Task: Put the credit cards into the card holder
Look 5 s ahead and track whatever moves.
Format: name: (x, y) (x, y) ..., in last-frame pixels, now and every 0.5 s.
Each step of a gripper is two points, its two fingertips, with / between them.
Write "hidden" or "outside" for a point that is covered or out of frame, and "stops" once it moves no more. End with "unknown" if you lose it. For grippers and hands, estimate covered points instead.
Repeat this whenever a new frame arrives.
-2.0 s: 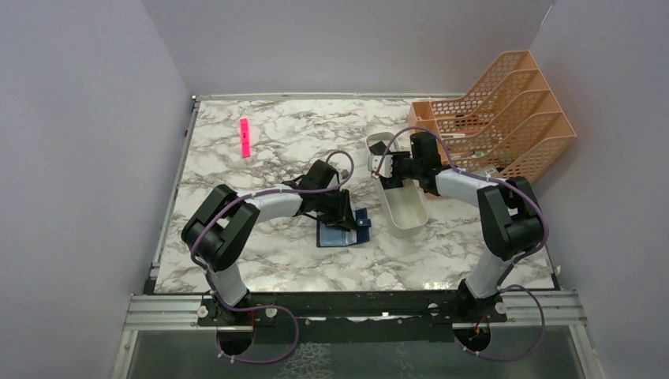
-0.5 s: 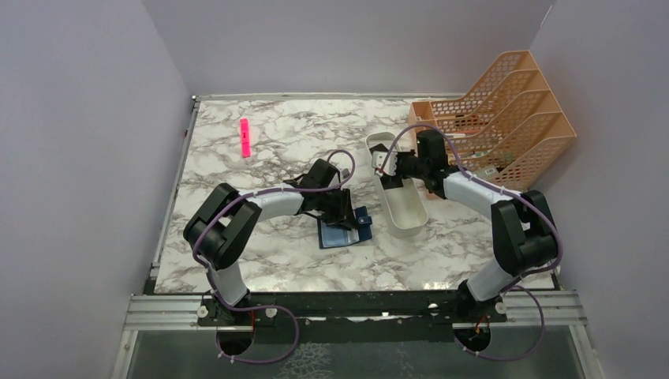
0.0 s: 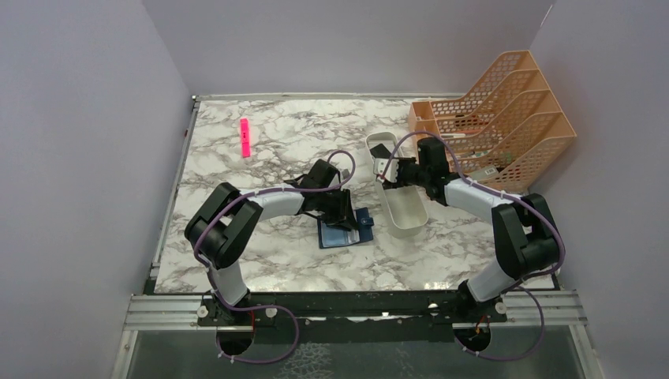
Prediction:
black credit card: (382, 152) (382, 154) (382, 154) (382, 153) (382, 152) (383, 152) (379, 161) (375, 179) (373, 194) stops
robot's left gripper: (352, 228)/(357, 227) (351, 229)/(357, 228) (352, 227)/(358, 226) (352, 228)/(358, 227) (352, 228)/(358, 227) (352, 225)/(358, 224) (353, 218)/(359, 217) (356, 207)/(362, 206) (347, 206)/(355, 204) (352, 192)/(361, 189) (357, 190)/(362, 188)
robot's right gripper: (386, 173)/(387, 164) (383, 175)/(384, 163) (382, 169)/(382, 164) (383, 160)/(383, 160) (387, 157)/(387, 157) (388, 153)/(388, 153) (387, 164)/(387, 164) (388, 177)/(388, 177) (389, 191)/(389, 191) stops

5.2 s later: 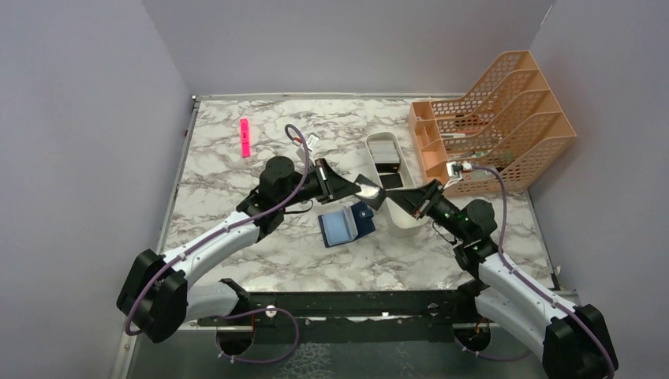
black credit card: (370, 193) (365, 209) (365, 215) (366, 221) (366, 226) (347, 227) (334, 227) (339, 224) stops
robot's left gripper: (360, 187)/(360, 187) (358, 204)/(358, 204) (360, 217)/(360, 217) (360, 219)/(360, 219) (357, 215)/(360, 216) (314, 201)/(318, 199) (319, 216)/(321, 216) (322, 216)/(323, 216) (324, 215)/(325, 215) (325, 220)/(326, 219) (324, 222)/(325, 221)
robot's right gripper: (387, 192)/(387, 192) (379, 194)/(383, 187) (372, 215)/(373, 210) (371, 219)/(372, 215) (370, 220)/(370, 220) (357, 226)/(357, 226) (336, 223)/(336, 223) (342, 218)/(342, 218) (343, 218)/(343, 218) (344, 215)/(344, 215) (337, 219)/(337, 219)

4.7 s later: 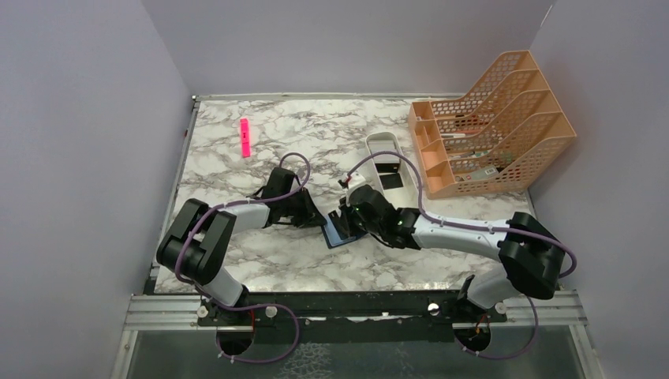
black credit card: (339, 224) (345, 220) (353, 221) (352, 220) (348, 216) (347, 217) (346, 217) (346, 217) (345, 218) stops
robot's right gripper: (340, 220)/(340, 220) (344, 214)/(344, 214) (351, 215)/(351, 215) (356, 215)/(356, 215) (353, 211)/(353, 211) (350, 211)/(350, 211) (351, 213)/(351, 213) (350, 212)/(350, 212) (351, 210)/(351, 210) (349, 214)/(349, 214) (349, 218)/(349, 218)

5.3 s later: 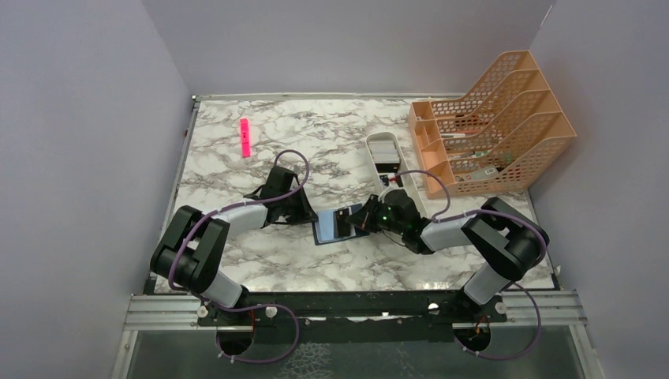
black credit card: (342, 222) (338, 224) (335, 226) (332, 228) (328, 229) (329, 229) (332, 231) (338, 232) (340, 232) stops
robot's left gripper: (315, 218)/(317, 218) (316, 219)/(317, 218) (316, 220)/(317, 219) (316, 221)/(317, 220) (314, 222)/(316, 221) (320, 221)/(322, 220) (322, 222)/(326, 221) (327, 221)/(331, 220) (329, 222)/(334, 221) stops
robot's right gripper: (347, 219)/(347, 219) (340, 218)/(343, 219) (333, 222)/(339, 223) (334, 225)/(339, 225) (331, 227)/(335, 227) (331, 229)/(334, 229) (329, 227)/(337, 227) (329, 225)/(340, 224) (332, 226)/(343, 225) (337, 218)/(346, 217) (349, 220)/(353, 220)

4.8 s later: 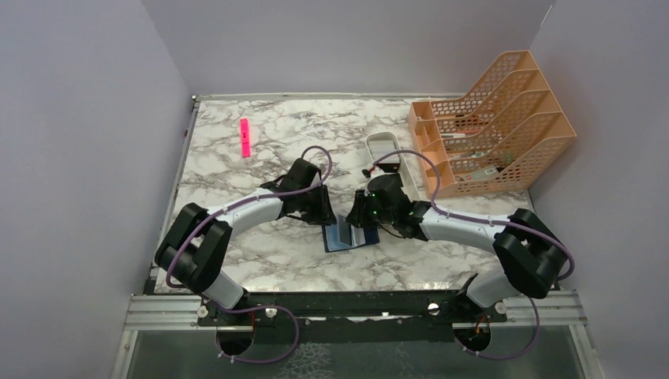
robot's left gripper: (332, 223)/(336, 222) (336, 222)/(341, 221) (335, 222)/(339, 221) (333, 222)/(338, 221) (329, 219)/(333, 218) (331, 209)/(336, 209) (323, 211)/(341, 210) (307, 199)/(328, 202) (293, 192)/(315, 195) stops
robot's right gripper: (347, 219)/(351, 218) (350, 226)/(354, 225) (343, 224)/(347, 224) (343, 215)/(351, 214) (347, 217)/(355, 216) (349, 204)/(358, 200) (388, 157)/(401, 149) (397, 165)/(405, 148) (390, 174)/(393, 157) (389, 163)/(391, 150) (389, 159)/(390, 152)

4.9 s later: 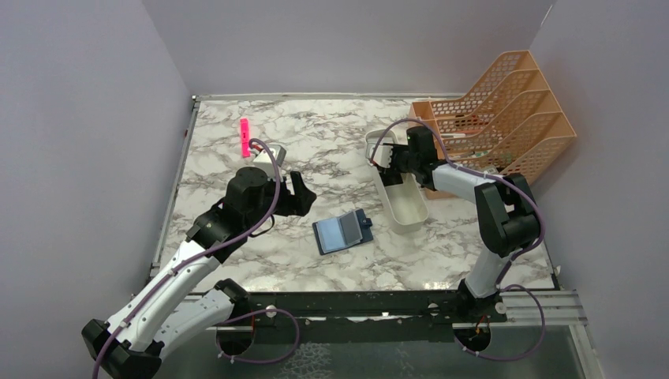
black credit card: hidden hidden hidden (384, 160) (377, 171) (370, 186) (362, 200) (356, 212) (349, 225) stops
robot's left gripper: (291, 191)/(314, 194) (291, 191)/(314, 194) (291, 191)/(315, 194) (292, 191)/(315, 195) (292, 193)/(315, 195) (301, 208)/(318, 208) (312, 232)/(319, 232) (319, 235)/(322, 234) stops
robot's right gripper: (389, 160)/(391, 150) (389, 157)/(390, 154) (390, 154)/(390, 154) (392, 150)/(392, 150) (391, 147)/(391, 147) (381, 166)/(381, 166) (367, 214)/(367, 214) (355, 226)/(355, 226) stops

